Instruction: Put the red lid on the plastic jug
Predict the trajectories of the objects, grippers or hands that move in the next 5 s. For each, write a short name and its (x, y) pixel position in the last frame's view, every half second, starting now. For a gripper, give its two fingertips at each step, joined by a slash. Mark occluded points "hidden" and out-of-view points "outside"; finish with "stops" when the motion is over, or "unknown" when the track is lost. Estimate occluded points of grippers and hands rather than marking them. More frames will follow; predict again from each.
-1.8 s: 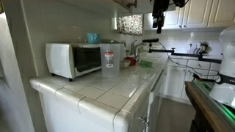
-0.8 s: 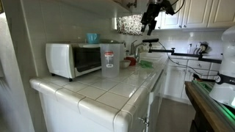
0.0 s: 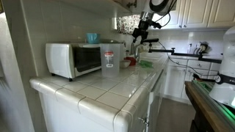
gripper: (141, 44)/(134, 43) (141, 47)/(134, 46) (141, 47)/(134, 47) (140, 48)/(133, 47) (140, 52)/(134, 52) (137, 52)/(131, 54) (136, 53)/(131, 54) (136, 54)/(131, 56) (135, 55)/(130, 57) (133, 57)/(129, 58) (134, 57)/(130, 59)

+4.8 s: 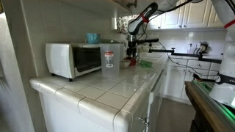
red lid: (130, 61) (130, 61) (130, 61) (129, 61) (130, 57) (130, 53) (131, 48) (130, 43) (130, 37) (129, 36) (126, 35)
gripper: (134, 57)/(130, 59) (133, 58)/(130, 59) (132, 58)/(131, 59) (132, 57)/(130, 58) (131, 54)/(129, 54) (135, 49)/(133, 49) (133, 45)/(131, 45) (131, 40)/(129, 40) (135, 34)/(133, 33) (131, 34)/(129, 33) (129, 33)/(127, 32)

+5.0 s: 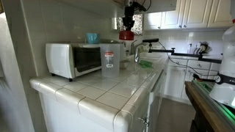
red lid: (126, 35) (126, 35) (125, 35) (121, 34) (118, 33) (115, 33) (114, 38) (111, 38) (110, 38) stops
gripper: (129, 33)/(127, 32) (129, 33)/(127, 33) (128, 33)/(126, 33) (124, 31)/(122, 30) (120, 30)/(118, 30) (118, 29)/(117, 29) (117, 34)/(115, 34) (114, 34)/(113, 34) (112, 33)/(111, 34) stops

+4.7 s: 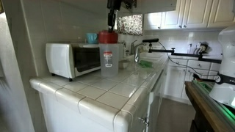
red lid: (108, 37) (109, 39) (110, 40) (112, 42) (114, 44) (113, 45) stops
clear plastic jug: (109, 60) (109, 60) (110, 60) (112, 60) stops
gripper: (111, 33)/(110, 33) (111, 33)/(110, 34) (112, 36)/(112, 36) (115, 38)/(114, 39) (116, 41)/(115, 41) (116, 42)/(115, 42) (116, 43)/(115, 43) (118, 45)/(116, 45) (120, 46)/(117, 47) (120, 41)/(118, 41) (121, 35)/(119, 35)

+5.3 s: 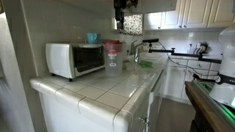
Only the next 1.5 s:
gripper: (122, 29)/(119, 29) (128, 23)/(124, 21) (135, 19)/(130, 17) (141, 19)/(136, 16)

